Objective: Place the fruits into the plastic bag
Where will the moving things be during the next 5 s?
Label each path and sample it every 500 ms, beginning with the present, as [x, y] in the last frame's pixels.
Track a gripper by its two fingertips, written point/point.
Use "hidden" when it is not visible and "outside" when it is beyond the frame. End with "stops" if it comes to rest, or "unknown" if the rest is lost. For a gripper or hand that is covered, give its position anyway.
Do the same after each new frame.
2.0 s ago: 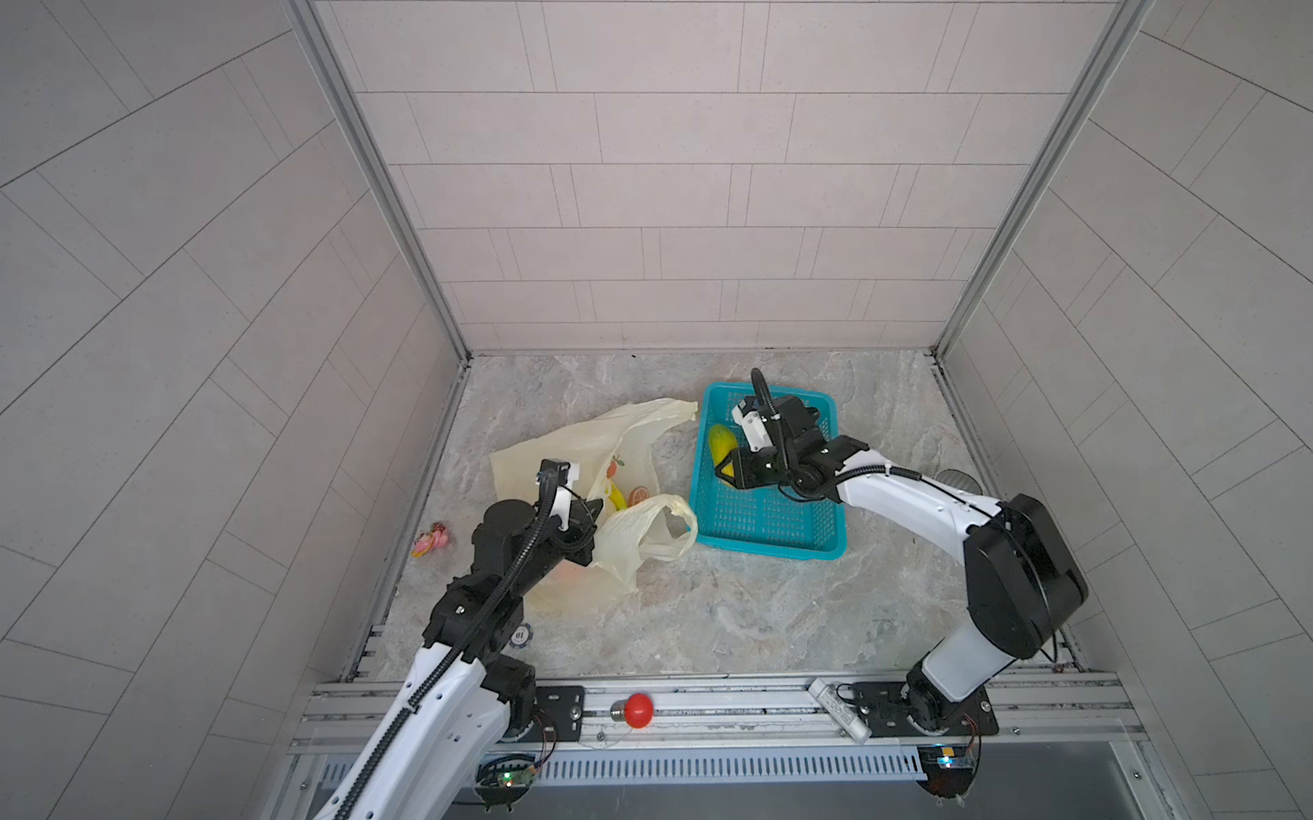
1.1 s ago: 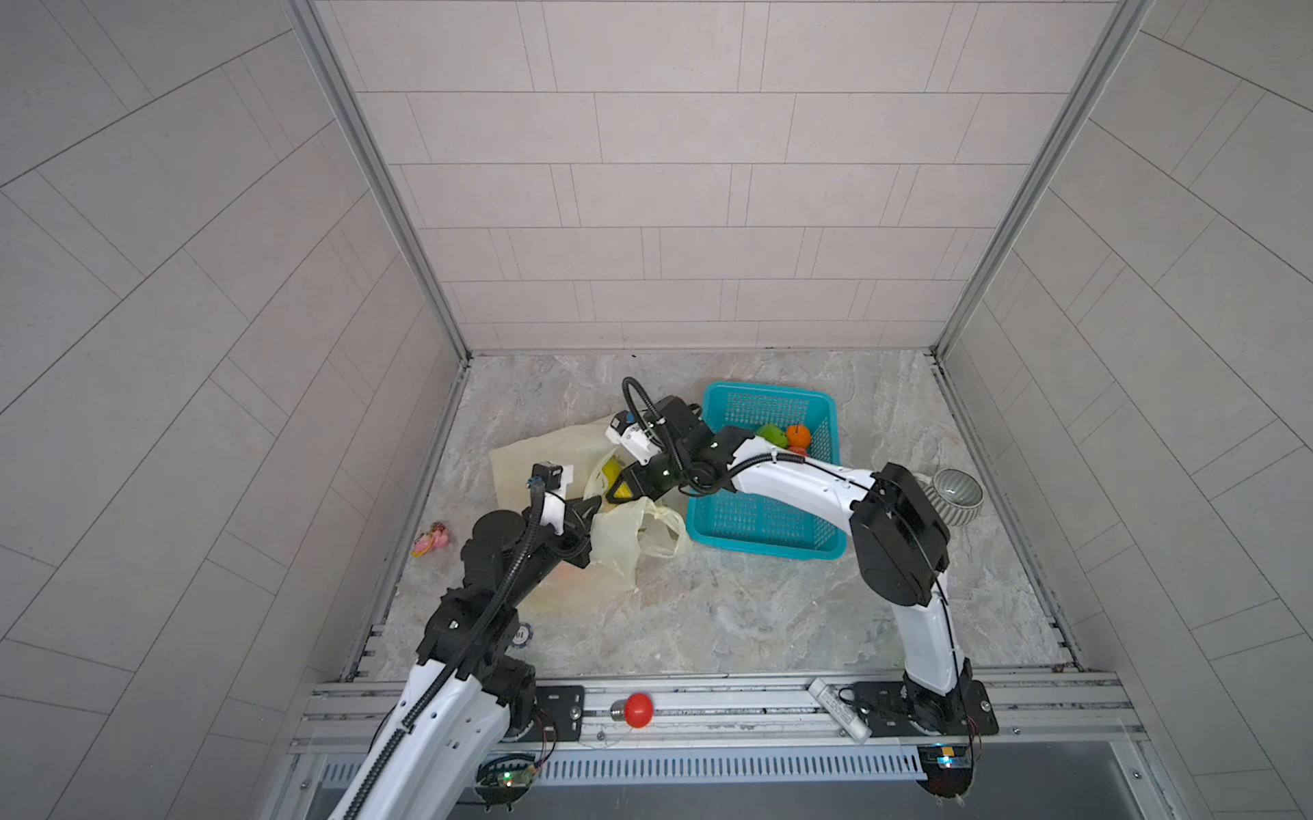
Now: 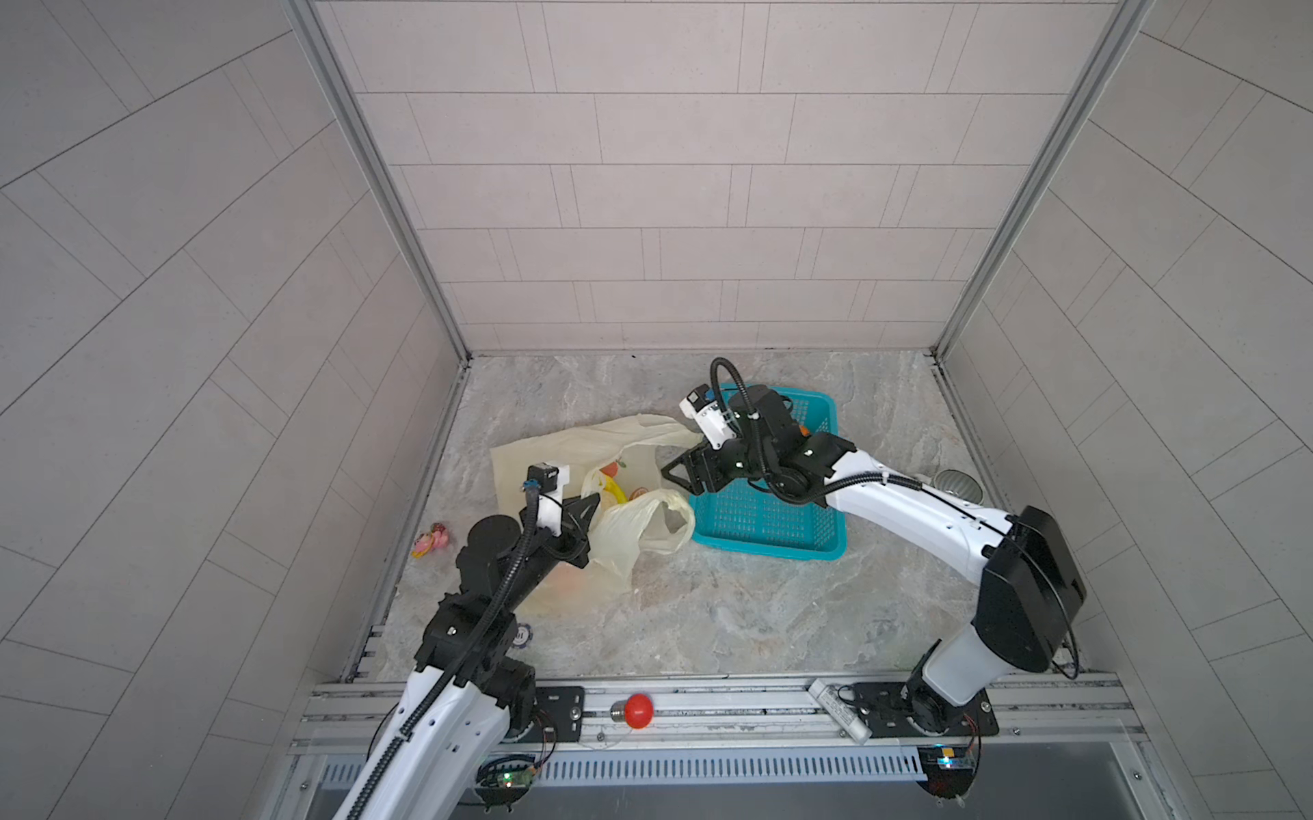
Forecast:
red fruit: hidden [792, 465] [792, 465] [790, 467] [742, 462] hidden hidden hidden hidden hidden hidden
right gripper: [663, 474]/[679, 455] [768, 466]/[775, 440] [775, 469]/[804, 463] [774, 475]/[804, 471] [727, 469]/[747, 454] [664, 483]/[675, 464] [599, 513]/[606, 495] [603, 520]/[609, 498] [647, 502]/[667, 481] [731, 452]/[752, 439] [748, 445]/[780, 441]

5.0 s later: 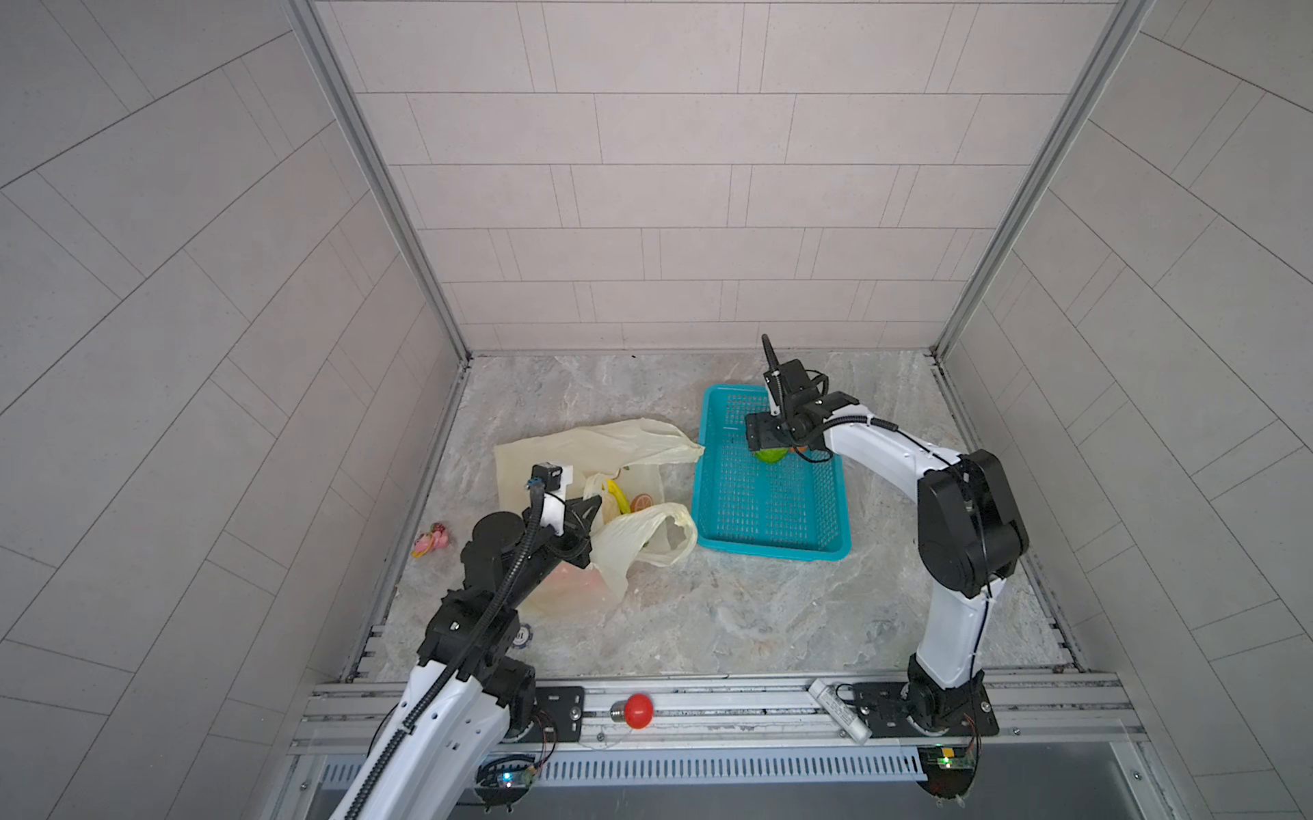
green fruit: [769, 445] hidden hidden [683, 478] [618, 502] hidden hidden hidden hidden hidden hidden
right gripper: [749, 445]/[782, 441] [751, 459]/[782, 453] [755, 457]/[782, 451] [679, 494]/[693, 471] [609, 517]/[613, 492] [601, 523]/[599, 500] [622, 504]/[642, 484] [708, 464]/[727, 450] [766, 449]/[784, 437] [770, 442]/[802, 440] [773, 449]/[804, 444]

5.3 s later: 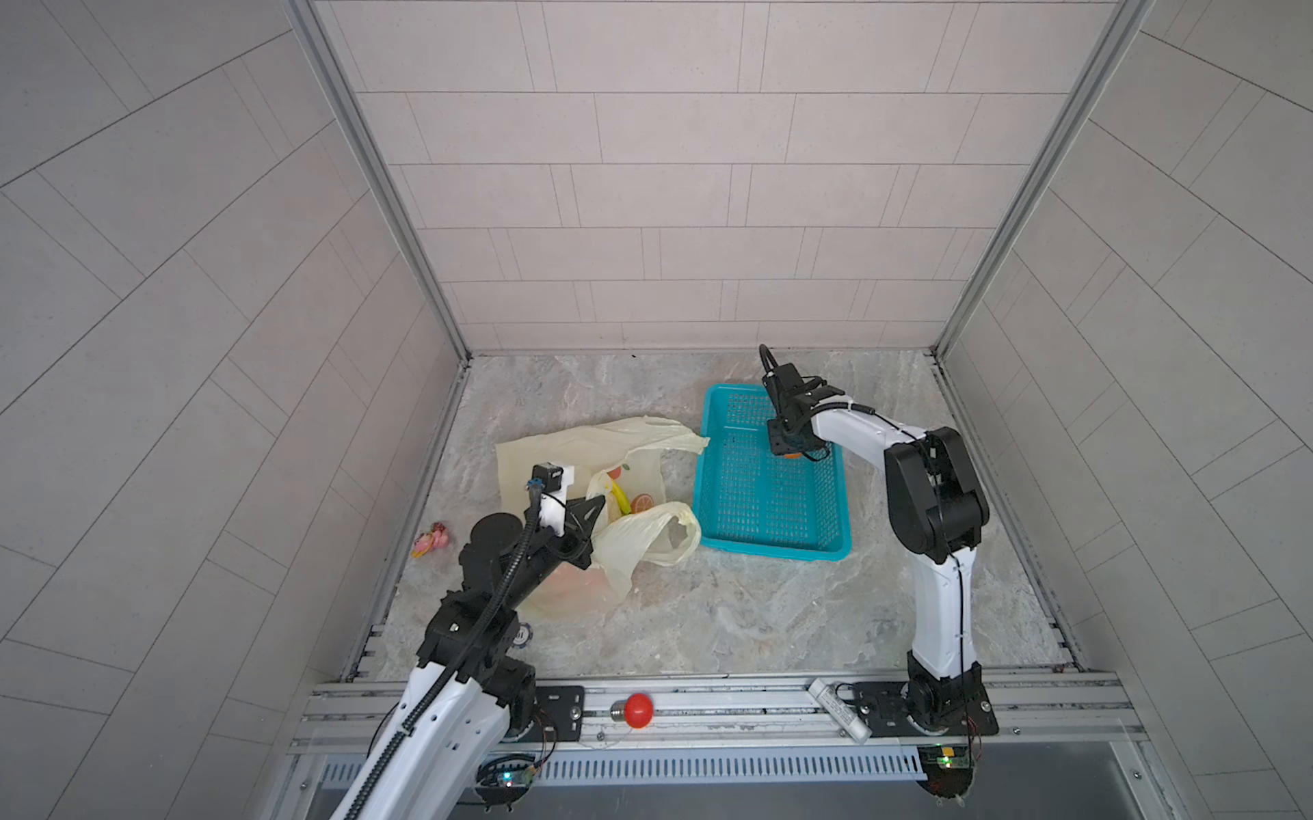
small orange fruit: [792, 445] [732, 430] [626, 498] [660, 466] [674, 460] [646, 491] [622, 508] hidden hidden hidden hidden
right gripper: [775, 453]/[804, 447] [724, 435]/[739, 416] [613, 504]/[630, 482] [649, 472]/[666, 452] [663, 468]/[681, 449] [637, 502]/[650, 480] [609, 522]/[614, 499] [625, 499]/[634, 480] [671, 474]/[692, 459] [695, 502]/[716, 491] [666, 537]/[687, 525]

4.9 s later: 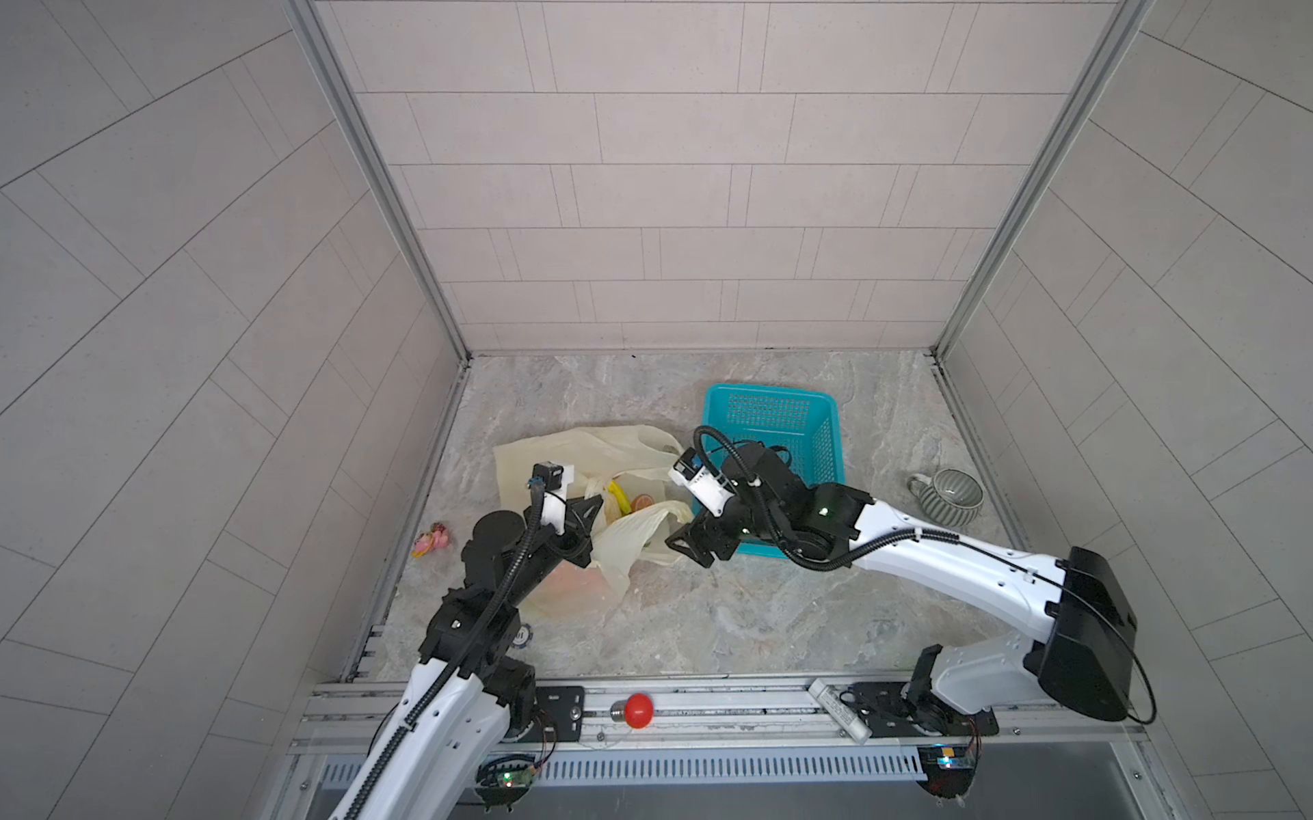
pale yellow plastic bag: [591, 510] [588, 510] [586, 510] [584, 507] [593, 492] [623, 445] [644, 433] [648, 449] [652, 443] [656, 437] [662, 434]
teal plastic basket: [771, 474] [771, 474] [771, 474] [771, 474] [771, 474] [772, 474] [773, 474] [773, 474] [773, 471] [778, 469] [798, 462]
yellow banana: [618, 496] [615, 492] [612, 487] [609, 484] hidden [630, 437] hidden hidden hidden hidden hidden
left gripper: [601, 494]/[603, 498] [602, 490]/[622, 492] [594, 483]/[621, 481] [570, 476]/[590, 469] [534, 477]/[554, 485] [511, 476]/[533, 510] [531, 478]/[550, 512] [542, 478]/[558, 510] [485, 479]/[507, 499] [458, 483]/[481, 494] [476, 486]/[496, 496]
right gripper: [667, 543]/[689, 529] [662, 511]/[677, 511] [654, 488]/[663, 495] [649, 475]/[656, 481] [657, 445]/[662, 449] [664, 396]/[668, 400] [663, 394]/[667, 398] [659, 433]/[667, 441] [771, 453]/[780, 437] [835, 470]/[846, 445] [838, 478]/[854, 463]

